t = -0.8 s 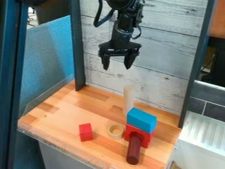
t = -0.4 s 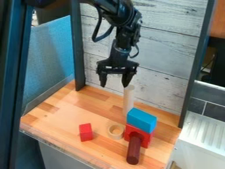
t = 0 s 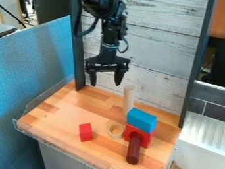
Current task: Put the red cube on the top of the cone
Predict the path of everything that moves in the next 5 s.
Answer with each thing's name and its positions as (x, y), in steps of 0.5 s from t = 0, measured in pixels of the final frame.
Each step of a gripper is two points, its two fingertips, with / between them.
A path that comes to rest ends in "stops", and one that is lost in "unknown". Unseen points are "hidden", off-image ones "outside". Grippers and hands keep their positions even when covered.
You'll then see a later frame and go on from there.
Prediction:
red cube: (86, 132) (86, 132) (86, 132) (86, 132) (86, 132) (86, 132) (86, 132) (86, 132) (87, 133) (93, 114) (114, 109)
black robot gripper: (94, 86)/(117, 86) (83, 100)/(107, 98) (81, 109)/(104, 104) (80, 117)/(102, 110) (80, 124)/(103, 120) (80, 129)/(103, 126) (77, 132)/(100, 130) (75, 130)/(97, 127) (78, 133)/(94, 131) (84, 114)/(100, 111) (105, 108)/(121, 107)

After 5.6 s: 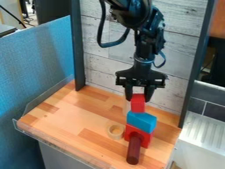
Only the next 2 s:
red cube: (138, 103) (136, 104) (137, 103) (139, 106) (140, 108)
black robot gripper: (129, 101)/(147, 102) (128, 101)/(145, 104) (128, 101)/(146, 103) (130, 103)/(148, 107) (131, 105)/(149, 109)

